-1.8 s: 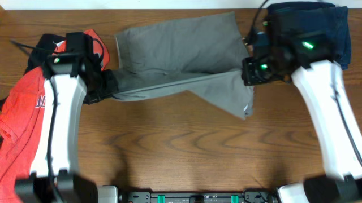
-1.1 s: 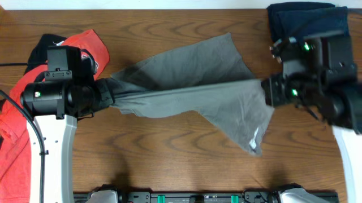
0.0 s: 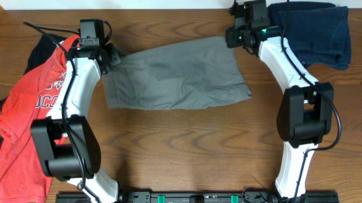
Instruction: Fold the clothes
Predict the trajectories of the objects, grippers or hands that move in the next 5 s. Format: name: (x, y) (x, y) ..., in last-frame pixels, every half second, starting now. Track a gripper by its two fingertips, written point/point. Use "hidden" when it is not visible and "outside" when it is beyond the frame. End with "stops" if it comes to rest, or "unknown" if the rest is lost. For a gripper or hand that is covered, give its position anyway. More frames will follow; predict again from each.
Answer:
grey shorts: (179, 76) (179, 77) (179, 77) (179, 77) (183, 77) (190, 76) (198, 75) (202, 75) (205, 75) (208, 75) (192, 79)
robot's left gripper: (104, 59)/(107, 58) (83, 72)/(109, 63) (90, 83)/(117, 77) (91, 83)/(118, 77) (91, 82)/(118, 77) (92, 82)/(119, 77) (112, 78)/(135, 75) (122, 84)/(143, 81) (137, 78)/(154, 77) (147, 79)/(148, 79) (129, 79)/(130, 79)
robot's right gripper: (230, 34)/(233, 33) (235, 51)/(260, 48) (232, 65)/(255, 61) (227, 70)/(242, 68) (233, 70)/(236, 70) (254, 71)/(254, 71) (247, 68)/(267, 70) (243, 63)/(265, 62) (238, 61)/(259, 59) (245, 60)/(256, 59) (240, 62)/(240, 62)

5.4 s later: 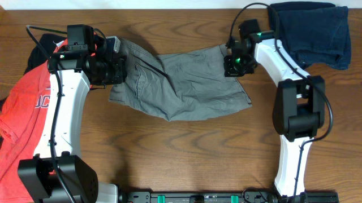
grey shorts: (180, 82) (189, 83) (203, 81) (206, 83) (205, 85) (205, 85) (202, 85) (198, 83) (205, 69) (254, 26) (284, 15)
robot's left gripper: (125, 73)/(126, 73) (153, 69)/(154, 69) (201, 67)/(201, 67) (199, 71)/(221, 77) (165, 56)/(190, 58) (133, 63)/(160, 63) stops
robot's right gripper: (226, 75)/(226, 75) (223, 78)/(223, 78) (223, 77)/(223, 77) (224, 76)/(225, 76) (229, 58)/(250, 59) (216, 78)/(238, 74) (216, 82)/(236, 77) (211, 79)/(211, 79) (218, 55)/(218, 55) (262, 2)/(262, 2) outside

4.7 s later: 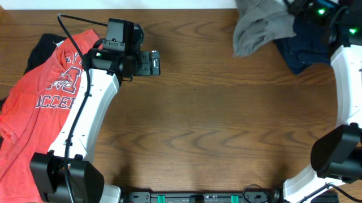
grey shorts: (264, 20) (297, 11) (320, 24) (338, 37) (327, 37) (320, 36) (316, 35) stops
robot's left gripper: (131, 63)/(158, 63) (131, 62)/(158, 63) (130, 61)/(158, 62) (130, 61)/(157, 62) (130, 59)/(157, 59) (130, 59)/(157, 59) (130, 59)/(157, 59) (128, 59)/(156, 59) (126, 55)/(154, 55) stops
robot's right gripper: outside outside outside outside outside/(350, 3) outside (325, 23)/(329, 25) (316, 34)/(316, 34) (278, 7)/(278, 7) (301, 20)/(304, 23) (306, 41)/(313, 46)

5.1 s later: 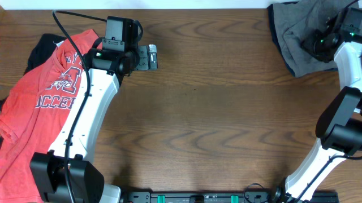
robot's right gripper: (304, 43)/(312, 48) (306, 21)/(312, 25) (266, 7)/(276, 10) outside/(310, 5) (302, 25)/(337, 30) (322, 56)/outside (284, 101)/(313, 109) (279, 109)/(306, 116) (270, 111)/(301, 113) stops

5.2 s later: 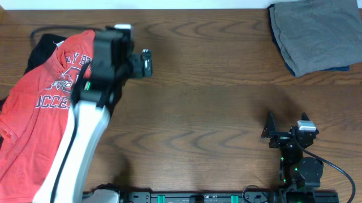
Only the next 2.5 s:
robot's left gripper: (116, 53)/(147, 56) (105, 92)/(135, 97) (110, 109)/(139, 116) stops

